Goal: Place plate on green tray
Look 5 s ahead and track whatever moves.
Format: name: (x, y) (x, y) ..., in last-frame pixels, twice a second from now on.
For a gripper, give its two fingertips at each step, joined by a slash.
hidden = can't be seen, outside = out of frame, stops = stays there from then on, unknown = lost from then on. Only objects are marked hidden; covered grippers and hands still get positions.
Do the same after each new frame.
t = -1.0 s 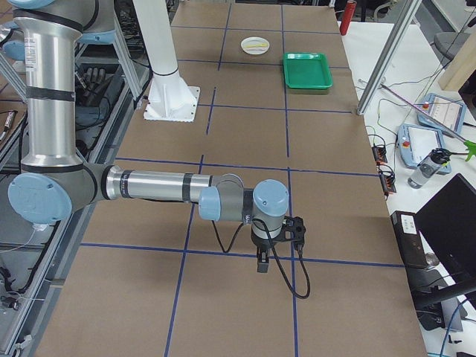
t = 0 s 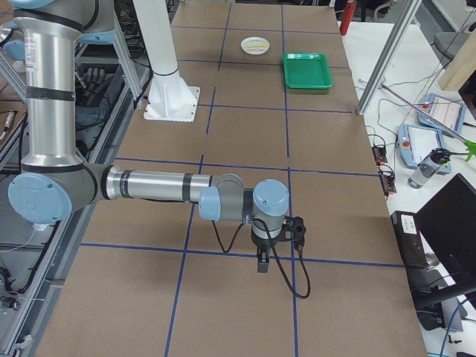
white plate with yellow utensil: (255, 45) (255, 45) (255, 45) (255, 45) (254, 46) (253, 46) (257, 44) (266, 40) (275, 37) (291, 42) (305, 54)
right gripper: outside (260, 12)/(260, 8) (258, 24)/(258, 20) (256, 37)/(256, 33) (254, 39)/(254, 35) (252, 40)/(252, 38) (256, 39)/(256, 37) (265, 35)/(265, 33) (273, 31)/(273, 29) (289, 35)/(288, 34) (302, 46)/(301, 45)

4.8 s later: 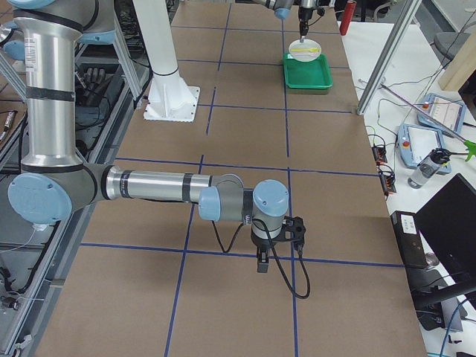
white plate with yellow utensil: (305, 50) (305, 60) (306, 67) (306, 69) stops
right gripper: (302, 42)/(301, 41) (302, 52)/(302, 50) (302, 58)/(302, 56) (303, 48)/(300, 45) (304, 39)/(299, 35) outside outside outside outside outside outside

